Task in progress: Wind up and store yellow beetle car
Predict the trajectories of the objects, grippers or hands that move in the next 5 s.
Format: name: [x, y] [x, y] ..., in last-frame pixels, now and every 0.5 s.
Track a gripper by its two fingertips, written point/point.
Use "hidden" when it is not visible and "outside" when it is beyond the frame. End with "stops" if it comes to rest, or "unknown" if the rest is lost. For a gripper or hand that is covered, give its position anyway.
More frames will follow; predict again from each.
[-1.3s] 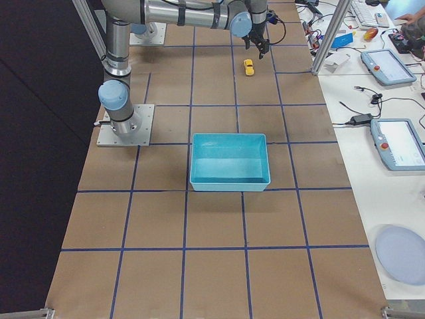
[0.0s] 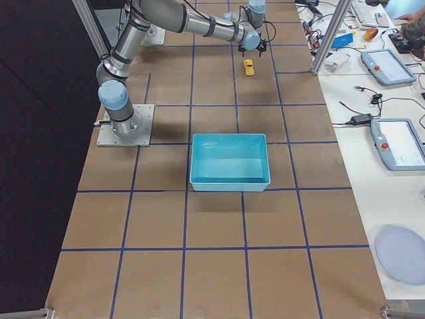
yellow beetle toy car: [248, 67] [248, 68] [247, 68] [249, 67] [253, 66] [255, 76] [253, 108] [249, 134] [239, 144] [229, 155] [224, 162]
robot's right gripper: [243, 56]/[258, 56] [239, 59]/[254, 58] [237, 63]/[251, 63] [240, 67]/[248, 66] [246, 61]/[255, 61] [254, 69]/[264, 71] [258, 97]/[267, 102] [250, 137]/[255, 146] [229, 153]/[230, 163] [224, 152]/[223, 161] [229, 160]/[229, 169]

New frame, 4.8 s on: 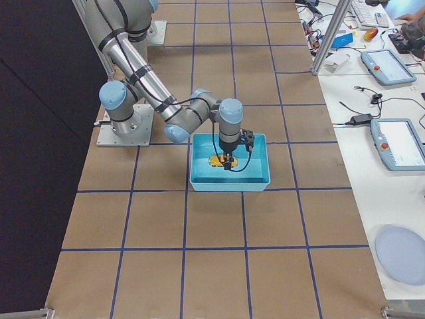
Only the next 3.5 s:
robot's right gripper: [227, 157]/[227, 166] [229, 160]/[230, 170] [229, 161]/[229, 171] [232, 157]/[232, 173] [239, 128]/[240, 144] [247, 78]/[248, 92] [245, 57]/[246, 71] [242, 53]/[243, 67]

